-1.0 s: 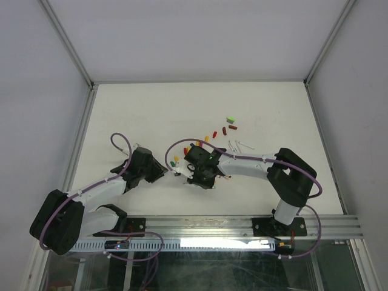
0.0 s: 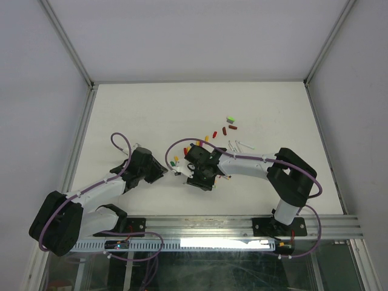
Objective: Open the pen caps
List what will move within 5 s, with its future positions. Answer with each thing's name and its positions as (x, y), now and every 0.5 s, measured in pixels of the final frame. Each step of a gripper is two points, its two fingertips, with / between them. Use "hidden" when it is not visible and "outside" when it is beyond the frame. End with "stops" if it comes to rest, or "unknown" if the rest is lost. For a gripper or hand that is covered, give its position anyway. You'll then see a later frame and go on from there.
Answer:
robot's left gripper: (162, 174)/(166, 170) (161, 174)/(167, 168) (160, 169)/(170, 160) (160, 163)/(172, 154) (161, 158)/(173, 151) (162, 156)/(174, 151) (163, 155)/(174, 150) (161, 139)/(175, 138) (158, 129)/(176, 130) (154, 115)/(174, 119) (152, 113)/(172, 117)
robot's right gripper: (205, 189)/(206, 183) (203, 186)/(205, 175) (203, 180)/(206, 168) (205, 175)/(208, 163) (209, 168)/(212, 157) (217, 158)/(222, 147) (226, 148)/(234, 135) (234, 140)/(249, 124) (238, 117)/(257, 102) (237, 116)/(255, 101) (239, 110)/(258, 98)

